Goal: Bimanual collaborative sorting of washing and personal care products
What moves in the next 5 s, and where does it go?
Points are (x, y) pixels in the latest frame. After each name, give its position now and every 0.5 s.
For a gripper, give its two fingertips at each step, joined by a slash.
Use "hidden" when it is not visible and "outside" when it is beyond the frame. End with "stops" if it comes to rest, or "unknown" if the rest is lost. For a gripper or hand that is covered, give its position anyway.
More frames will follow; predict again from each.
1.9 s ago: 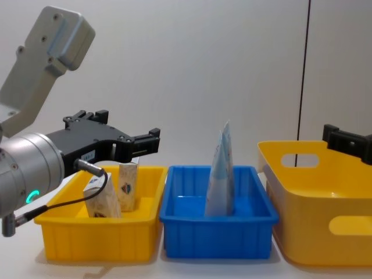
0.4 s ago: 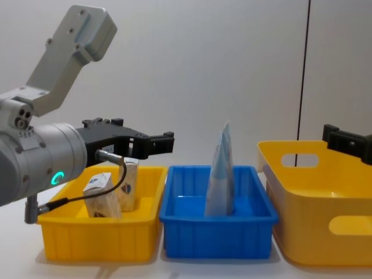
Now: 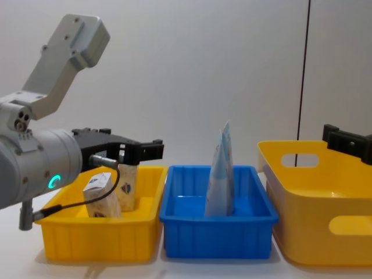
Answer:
white floral-patterned box: (103, 204) (103, 204) (103, 204) (103, 204) (103, 204) (103, 204) (103, 204) (103, 204) (103, 201) (104, 186) (108, 149)
left gripper: (106, 134)/(159, 149) (87, 149)/(142, 161) (71, 163)/(126, 171) (62, 173)/(115, 175) (64, 183)/(115, 183) (69, 189)/(119, 189) (78, 194)/(124, 194) (84, 196)/(114, 196) (87, 194)/(108, 195) (88, 178)/(108, 178) (92, 138)/(112, 141)

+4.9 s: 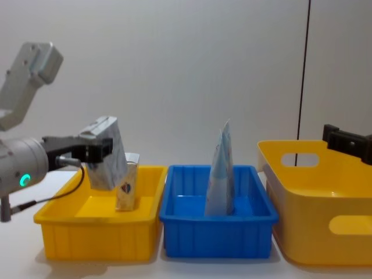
white floral-patterned box: (105, 153) (120, 129) (135, 105) (160, 103) (190, 115) (217, 148) (208, 169) (187, 169) (178, 168) (175, 168) (175, 167)
left gripper: (89, 144)/(109, 146) (104, 115)/(123, 121) (119, 87)/(137, 96) (144, 80)/(159, 93) (173, 87)/(185, 105) (196, 113)/(208, 136) (188, 132)/(198, 158) (170, 132)/(177, 158) (162, 131)/(168, 158) (160, 130)/(165, 158) (159, 130)/(165, 158)
right gripper: (328, 133)/(371, 126) (328, 133)/(371, 126) (328, 133)/(371, 126) (328, 133)/(371, 126) (328, 133)/(371, 126) (328, 133)/(371, 126) (328, 133)/(371, 126) (327, 132)/(371, 125) (322, 118)/(370, 110) (314, 96)/(355, 85) (303, 94)/(330, 80)

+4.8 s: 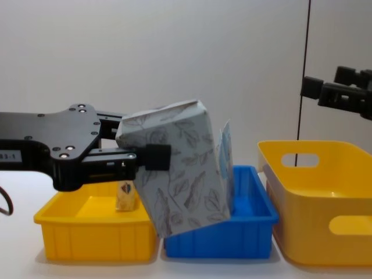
white floral-patterned box: (175, 167) (175, 167) (174, 167) (174, 167) (174, 167) (174, 167) (174, 167) (174, 167) (174, 167) (176, 165) (180, 159)
left gripper: (159, 130)/(165, 158) (159, 130)/(165, 158) (159, 130)/(164, 158) (159, 130)/(164, 158) (159, 130)/(164, 158) (159, 130)/(164, 158) (159, 130)/(164, 158) (159, 130)/(164, 158) (159, 130)/(164, 158) (159, 129)/(164, 160) (158, 127)/(164, 166)
right gripper: (307, 87)/(340, 75) (298, 104)/(315, 87) (290, 122)/(292, 99) (288, 141)/(279, 113) (284, 158)/(270, 124) (262, 165)/(252, 128) (236, 182)/(228, 140) (209, 195)/(205, 147) (188, 197)/(189, 150) (182, 193)/(186, 157) (186, 186)/(190, 153)

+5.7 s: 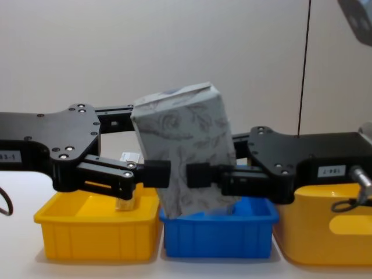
white floral-patterned box: (187, 150) (232, 129) (277, 108) (306, 96) (325, 95) (343, 96) (357, 96) (361, 94) (352, 94) (342, 96) (335, 110)
right gripper: (192, 176)/(195, 148) (234, 153)/(241, 130) (275, 131)/(286, 112) (303, 116)/(317, 103) (320, 111)/(336, 102) (337, 110)/(354, 103) (351, 108)/(367, 103) (354, 106)/(370, 102) (346, 105)/(364, 103) (336, 107)/(353, 105) (327, 112)/(348, 109)

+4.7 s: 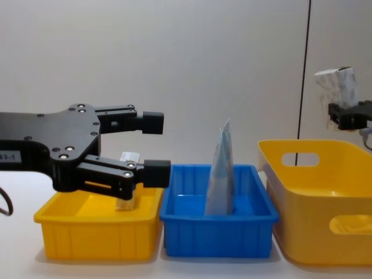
white floral-patterned box: (337, 99) (333, 121) (332, 173) (331, 196) (331, 196) (331, 196) (331, 196) (331, 196) hidden hidden hidden
right gripper: (332, 109)/(348, 108) (323, 115)/(347, 110) (314, 116)/(352, 107) (300, 117)/(345, 106) (284, 118)/(331, 108) (267, 119)/(317, 110) (252, 128)/(305, 119) (243, 134)/(295, 124) (226, 133)/(277, 121) (217, 140)/(267, 127) (208, 148)/(257, 133)

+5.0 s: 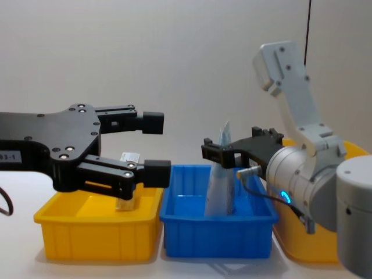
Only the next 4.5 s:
white and light-blue tube: (218, 185) (218, 185) (218, 185) (218, 185) (220, 184) (224, 182) (224, 173) (227, 145) (243, 105) (282, 85)
right gripper: (207, 148)/(256, 134) (205, 152)/(252, 137) (203, 154)/(248, 140) (205, 154)/(240, 142) (214, 150)/(230, 144) (219, 146)/(226, 144) (221, 135)/(228, 133) (227, 104)/(235, 102) (247, 61)/(254, 59) (287, 41)/(295, 39)

